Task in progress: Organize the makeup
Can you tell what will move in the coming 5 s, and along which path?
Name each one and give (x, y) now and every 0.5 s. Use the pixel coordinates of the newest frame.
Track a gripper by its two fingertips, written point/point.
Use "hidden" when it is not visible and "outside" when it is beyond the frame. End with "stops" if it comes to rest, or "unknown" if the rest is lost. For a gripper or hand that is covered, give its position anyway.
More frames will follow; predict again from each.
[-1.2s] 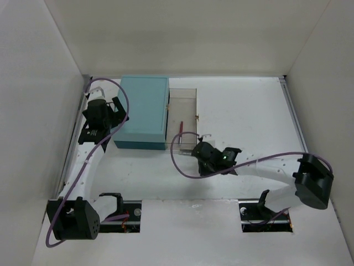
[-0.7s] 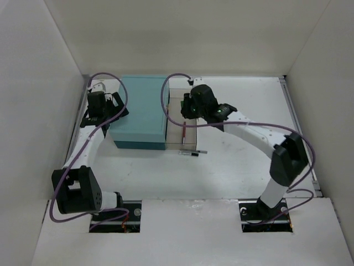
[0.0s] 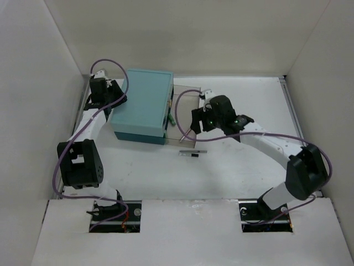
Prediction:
red lip gloss tube: (186, 134) hidden (194, 133) (194, 133) hidden (193, 134) stops
green tube: (171, 119) (171, 119) (181, 116) (194, 112) (196, 111) hidden (196, 111) (196, 111) hidden hidden (196, 111)
green tube: hidden (178, 134) (186, 131) (187, 130) hidden (188, 131) stops
clear tube with black cap: (189, 155) (189, 155) (188, 157) hidden hidden hidden (181, 129) stops
gray makeup pencil: (194, 151) (194, 152) hidden (189, 158) (191, 158) (190, 159) hidden (189, 159) (182, 128) (182, 112) (186, 116)
robot's right gripper: (191, 127)/(203, 122) (187, 158)/(196, 148) (187, 162)/(194, 154) (188, 157)/(190, 154) (186, 149)/(188, 147) (176, 119)/(179, 117) (182, 140)/(191, 133) (190, 166)/(196, 161) (184, 150)/(184, 149) (183, 111)/(184, 111) (186, 112)/(195, 111)

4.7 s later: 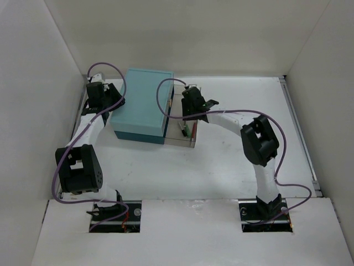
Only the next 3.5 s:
robot's left gripper: (116, 102)/(123, 99) (116, 103)/(122, 99) (116, 103)/(123, 99) (117, 102)/(124, 99) (116, 103)/(123, 100) (99, 112)/(116, 103) (114, 97)/(136, 92) (146, 143)/(167, 144)
robot's right gripper: (184, 117)/(188, 117) (204, 109)/(205, 109) (199, 122)/(200, 122) (172, 116)/(173, 116) (166, 113)/(169, 113) (165, 111)/(169, 111) (204, 102)/(222, 106) (231, 136)/(249, 143)

